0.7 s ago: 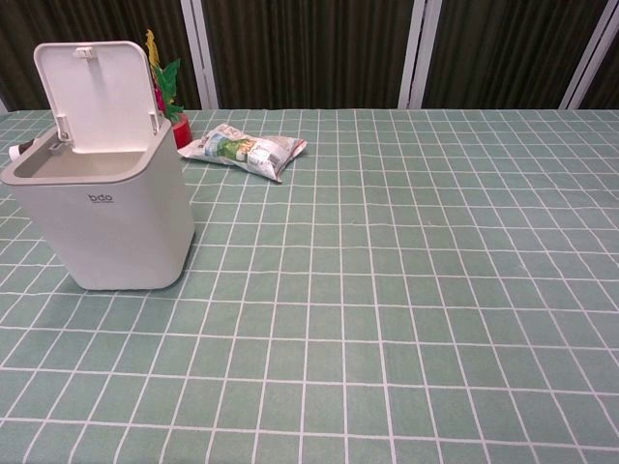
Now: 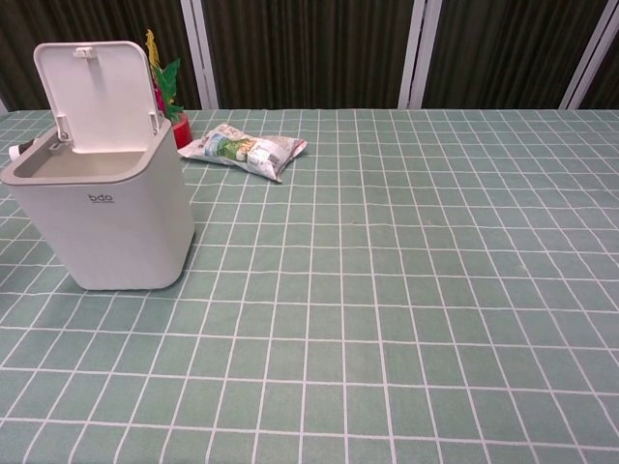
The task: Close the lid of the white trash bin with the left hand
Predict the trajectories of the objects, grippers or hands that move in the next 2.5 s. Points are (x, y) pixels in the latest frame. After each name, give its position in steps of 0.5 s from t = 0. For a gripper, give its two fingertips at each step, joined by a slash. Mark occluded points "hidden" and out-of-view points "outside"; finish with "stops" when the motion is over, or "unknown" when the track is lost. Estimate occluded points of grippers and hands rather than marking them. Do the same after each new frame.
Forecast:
white trash bin lid: (100, 98) (100, 98) (97, 98) (83, 113) (84, 134) (95, 148)
left gripper: outside (77, 9)/(53, 62) (75, 43)/(56, 85) (62, 86)/(27, 119) (67, 131)/(13, 160) (77, 160)/(14, 189)

